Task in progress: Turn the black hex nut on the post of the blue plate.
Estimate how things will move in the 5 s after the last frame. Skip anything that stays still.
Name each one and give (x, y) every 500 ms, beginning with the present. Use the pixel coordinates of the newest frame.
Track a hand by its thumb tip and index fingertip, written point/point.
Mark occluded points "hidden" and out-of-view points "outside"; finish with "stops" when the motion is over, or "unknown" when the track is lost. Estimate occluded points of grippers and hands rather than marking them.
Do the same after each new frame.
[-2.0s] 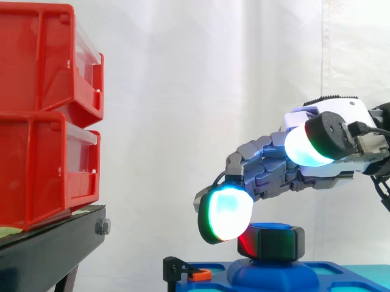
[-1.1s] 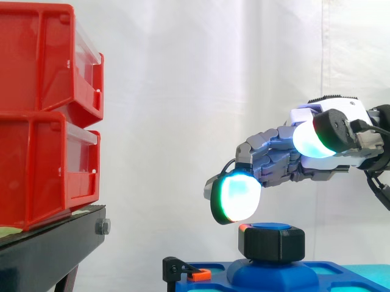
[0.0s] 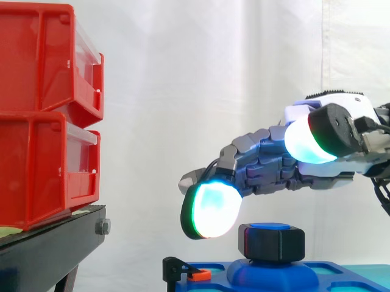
robot hand: (299, 141)/(213, 228) (301, 148)/(214, 237) (303, 153)/(222, 243) (302, 153)/(227, 242) (302, 151)/(228, 235) (304, 151)/(229, 229) (307, 152)/(230, 224) (315, 144)/(239, 216) (323, 135)/(248, 207) (315, 131)/(238, 207) (304, 127)/(224, 209)

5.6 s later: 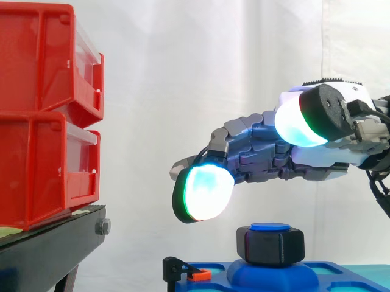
robot hand: (291, 122)/(206, 210) (291, 140)/(205, 230) (287, 155)/(202, 249) (281, 159)/(200, 247) (279, 157)/(203, 243) (278, 155)/(208, 239) (279, 158)/(211, 241) (278, 159)/(210, 239) (275, 174)/(207, 253) (275, 176)/(209, 256) (275, 167)/(211, 252)

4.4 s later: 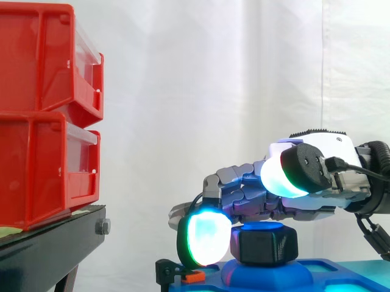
robot hand: (275, 177)/(208, 255) (277, 171)/(213, 256) (272, 153)/(208, 241) (275, 151)/(211, 237) (283, 154)/(219, 236) (289, 155)/(223, 234) (296, 157)/(229, 233) (302, 150)/(235, 224) (290, 124)/(221, 203) (280, 128)/(207, 213) (290, 151)/(217, 238)

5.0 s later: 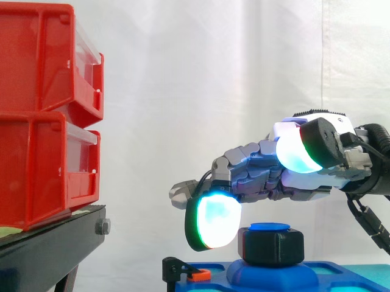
robot hand: (290, 151)/(217, 238) (292, 153)/(221, 238) (296, 152)/(224, 232) (299, 153)/(228, 229) (302, 155)/(233, 228) (304, 143)/(234, 214) (299, 122)/(225, 194) (293, 119)/(213, 194) (292, 143)/(209, 219) (291, 157)/(213, 234) (288, 164)/(217, 241)

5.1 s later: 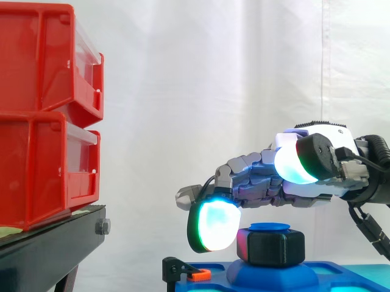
robot hand: (288, 164)/(218, 242) (289, 164)/(218, 242) (290, 166)/(221, 243) (293, 169)/(225, 244) (295, 172)/(228, 246) (297, 176)/(227, 250) (298, 178)/(227, 252) (298, 178)/(232, 251) (298, 170)/(231, 243) (288, 133)/(218, 206) (285, 143)/(212, 221)

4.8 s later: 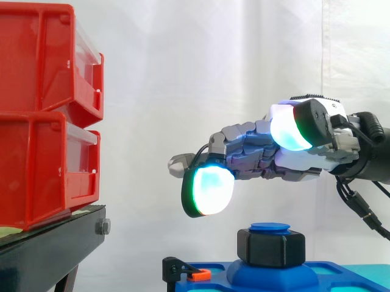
robot hand: (284, 128)/(211, 206) (286, 165)/(213, 244) (286, 166)/(217, 243) (286, 166)/(220, 242) (286, 161)/(221, 236) (286, 150)/(218, 224) (285, 139)/(215, 212) (285, 145)/(214, 221) (285, 155)/(215, 235) (287, 166)/(216, 247) (291, 176)/(218, 254)

